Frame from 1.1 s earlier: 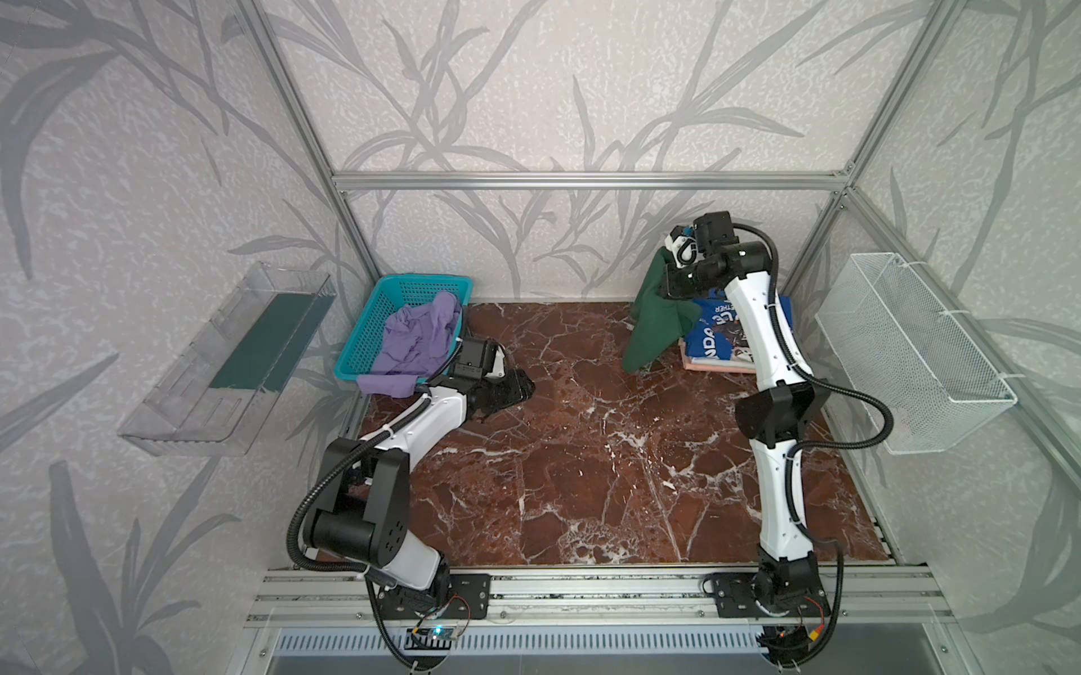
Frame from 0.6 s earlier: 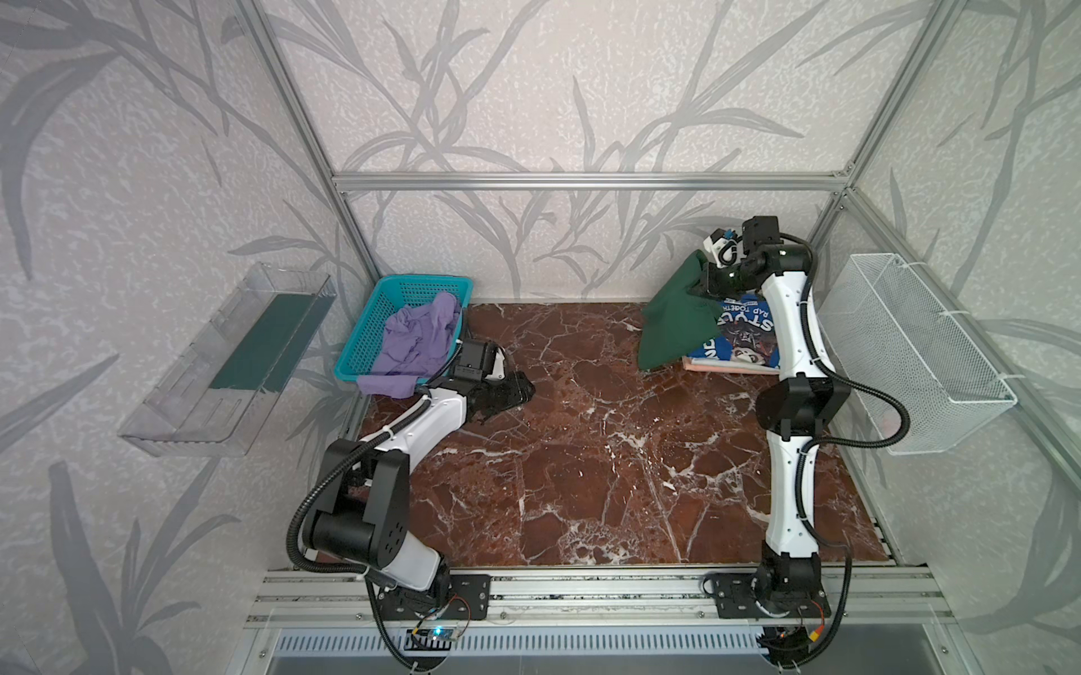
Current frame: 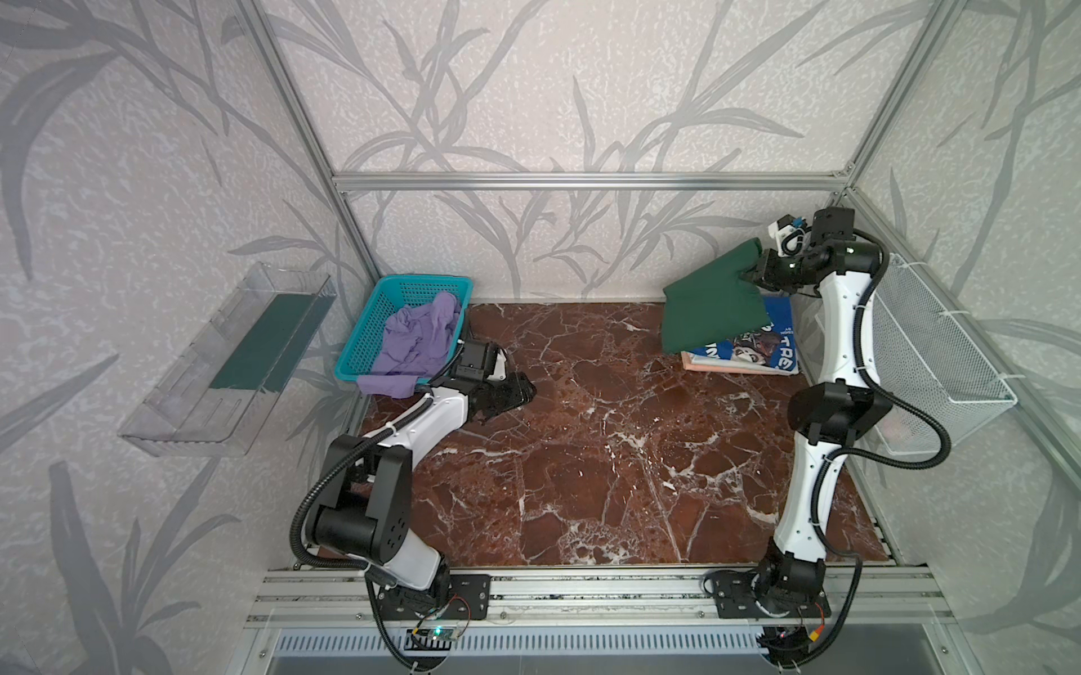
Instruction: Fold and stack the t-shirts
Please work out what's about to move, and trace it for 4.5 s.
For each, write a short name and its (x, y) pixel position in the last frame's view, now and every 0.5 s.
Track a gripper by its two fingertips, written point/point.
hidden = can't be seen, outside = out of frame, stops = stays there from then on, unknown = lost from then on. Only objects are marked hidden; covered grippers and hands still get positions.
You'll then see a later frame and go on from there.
dark green t-shirt: (713, 302) (728, 310) (733, 316) (736, 324) stops
robot's left gripper: (516, 399)/(537, 391) (519, 401)/(539, 392) (520, 401)/(540, 393) (521, 402)/(540, 394) (512, 391)/(534, 382) (429, 395)/(466, 382) (413, 412)/(450, 401) (417, 402)/(454, 393) (420, 396)/(461, 388) (426, 394)/(467, 388)
robot's right gripper: (741, 274)/(742, 275) (762, 287)/(764, 287) (776, 302)/(778, 303) (769, 301)/(803, 308) (720, 314)/(758, 317) (700, 358)/(742, 359) (720, 372)/(765, 377) (719, 387)/(763, 391) (702, 388)/(743, 387) (693, 393)/(733, 388)

